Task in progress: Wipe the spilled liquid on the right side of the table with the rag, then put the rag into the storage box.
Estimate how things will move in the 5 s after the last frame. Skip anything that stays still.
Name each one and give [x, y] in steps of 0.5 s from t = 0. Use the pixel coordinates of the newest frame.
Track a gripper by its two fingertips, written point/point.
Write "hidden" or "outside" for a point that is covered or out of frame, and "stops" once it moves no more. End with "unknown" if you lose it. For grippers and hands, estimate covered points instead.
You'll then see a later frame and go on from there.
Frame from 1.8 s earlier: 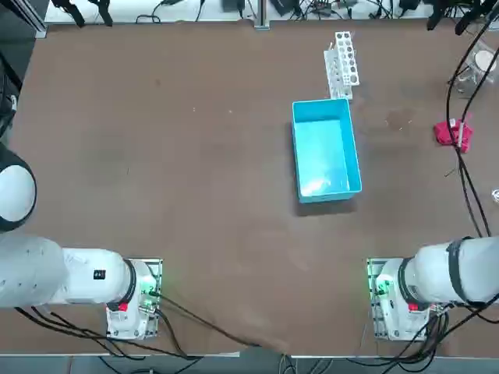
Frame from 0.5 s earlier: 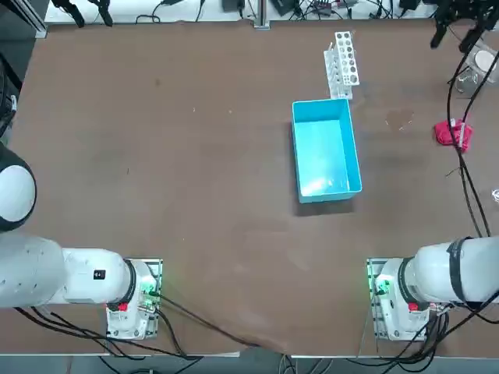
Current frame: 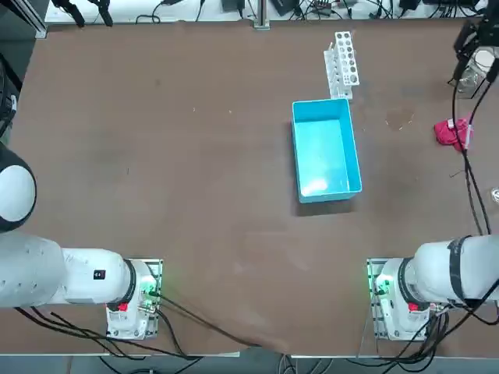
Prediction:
pink rag: [453, 134] [453, 134] [453, 134] [453, 134] [453, 134] [453, 134] [453, 134] [453, 134] [453, 132] [451, 129] [432, 118]
right gripper: [456, 79]/[489, 82] [476, 96]/[497, 102] [475, 106]/[496, 119] [471, 110]/[489, 129] [463, 110]/[479, 129] [457, 113]/[472, 131] [456, 119]/[468, 132] [459, 122]/[466, 128] [460, 115]/[463, 120] [446, 97]/[450, 100] [417, 74]/[422, 77]

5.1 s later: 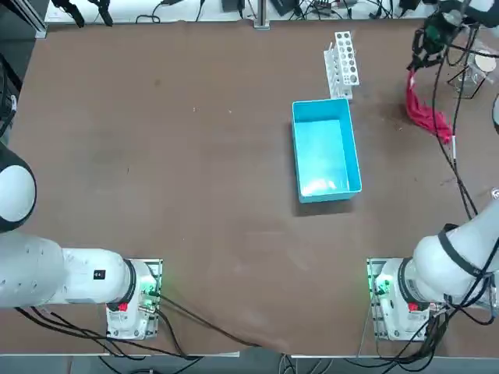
pink rag: [426, 115] [410, 111] [399, 117] [385, 123] [370, 127] [371, 126] [388, 126] [415, 130] [447, 134] [461, 134] [451, 132]
right gripper: [409, 69]/[413, 71] [385, 76]/[390, 79] [370, 96]/[375, 97] [356, 105]/[361, 105] [353, 104]/[359, 104] [373, 101]/[378, 101] [416, 106]/[421, 107] [448, 118]/[454, 120] outside outside [432, 109]/[437, 112]

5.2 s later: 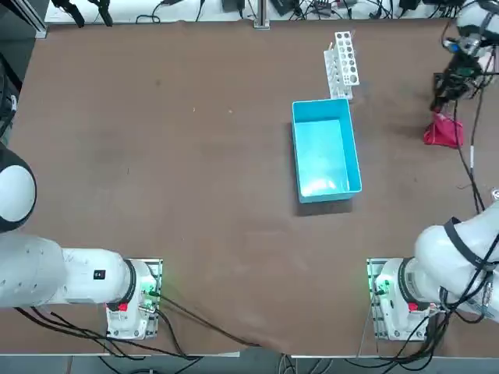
pink rag: [444, 132] [421, 125] [391, 117] [380, 114] [370, 113] [371, 105] [392, 99] [379, 102] [363, 106] [349, 113] [336, 132]
right gripper: [432, 109]/[437, 112] [401, 95]/[405, 98] [365, 82]/[369, 86] [359, 74]/[363, 78] [360, 73]/[364, 77] [384, 68]/[389, 72] [409, 56]/[415, 62] [399, 55]/[408, 60] [382, 57]/[393, 63] [371, 57]/[385, 64] [373, 52]/[397, 60]

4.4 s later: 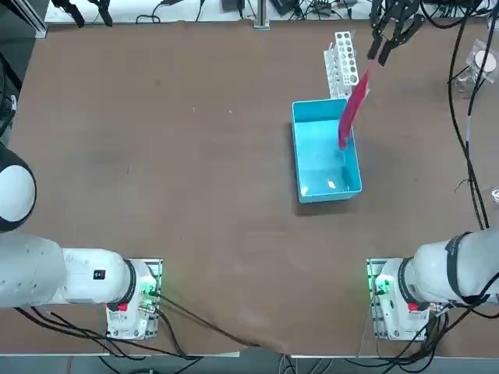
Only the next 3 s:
pink rag: [352, 108] [339, 127] [326, 146] stops
right gripper: [370, 58]/[382, 65] [373, 53]/[394, 61] [375, 48]/[405, 58] [405, 31]/[435, 37] [420, 27]/[449, 28] [423, 40]/[450, 35] [412, 48]/[439, 45]

